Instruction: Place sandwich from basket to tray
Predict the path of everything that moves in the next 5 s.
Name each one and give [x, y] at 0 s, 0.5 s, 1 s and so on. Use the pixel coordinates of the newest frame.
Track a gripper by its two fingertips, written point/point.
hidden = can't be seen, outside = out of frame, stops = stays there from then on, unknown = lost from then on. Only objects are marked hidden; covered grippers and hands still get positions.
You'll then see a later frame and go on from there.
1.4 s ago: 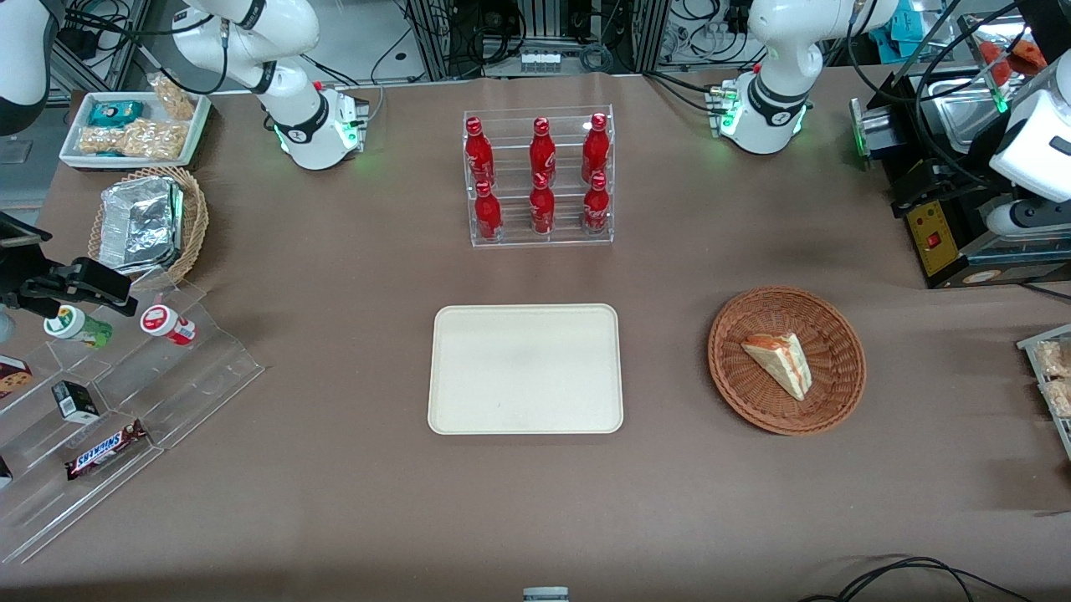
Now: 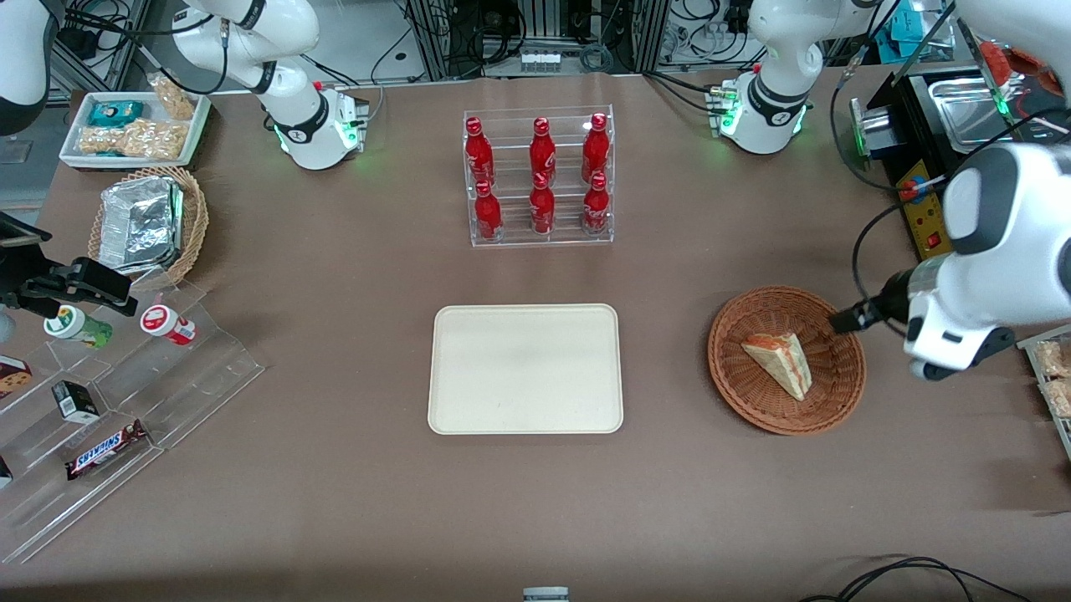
triangular sandwich: [780, 363] [780, 363] [780, 363] [780, 363] [780, 363] [779, 359] [749, 325] [656, 332] [563, 339] [539, 348] [529, 358]
gripper: [834, 320]/[883, 296] [812, 369]/[848, 336] [791, 381]/[819, 347] [775, 371]/[803, 337] [775, 368]/[790, 347] [785, 352]/[791, 347] [748, 311]/[756, 309] [627, 294]/[634, 295] [561, 321]/[569, 322] [538, 338]/[548, 339] [519, 353]/[542, 352]

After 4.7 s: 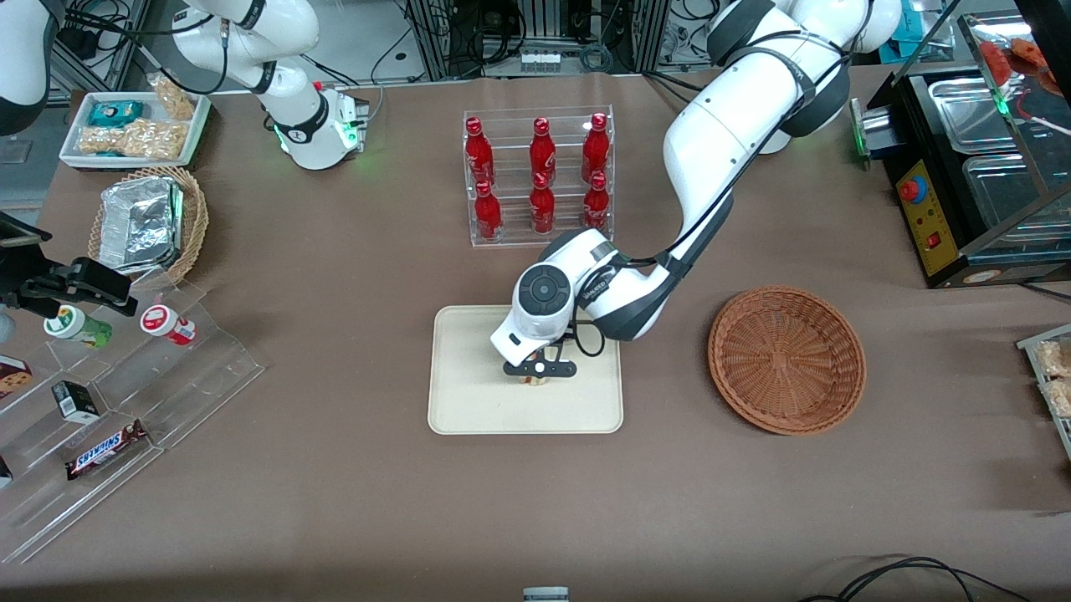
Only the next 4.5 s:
gripper: [535, 341]/[546, 342] [513, 355]/[546, 351] [526, 353]/[573, 344] [626, 319]/[682, 305] [761, 270]/[819, 258] [845, 239]/[908, 226] [885, 229]/[955, 221] [890, 211]/[958, 203] stops

